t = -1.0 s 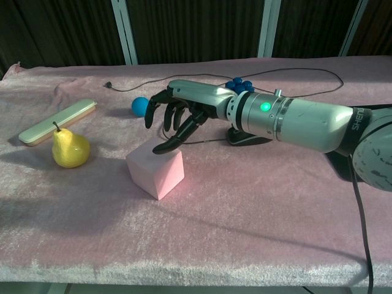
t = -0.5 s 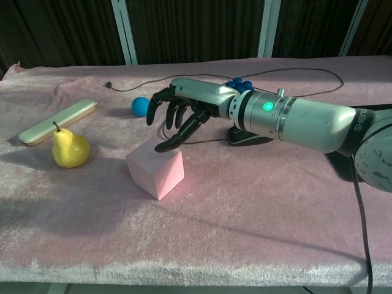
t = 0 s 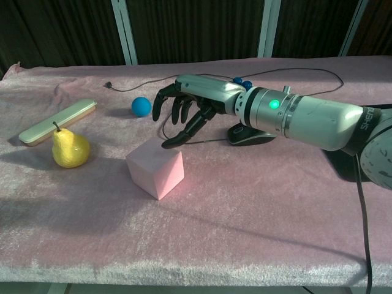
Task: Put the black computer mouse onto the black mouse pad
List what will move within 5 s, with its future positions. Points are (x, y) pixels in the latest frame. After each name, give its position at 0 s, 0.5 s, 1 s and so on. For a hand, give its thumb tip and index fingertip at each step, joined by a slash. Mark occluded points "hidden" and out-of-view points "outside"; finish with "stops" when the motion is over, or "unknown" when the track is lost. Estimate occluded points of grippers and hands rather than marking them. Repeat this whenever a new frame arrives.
black computer mouse: (252, 133) (252, 133) (252, 133) (252, 133) (253, 133) (256, 130) (328, 111) (388, 136) stops
five-fingered robot hand: (162, 146)/(155, 120) (218, 127)/(211, 101) (255, 132)/(243, 101) (258, 142)/(248, 114) (253, 145)/(247, 122) (253, 143)/(250, 121) (323, 127)/(320, 102) (391, 148)/(386, 124) (381, 127)/(374, 109) (365, 91)/(371, 83) outside

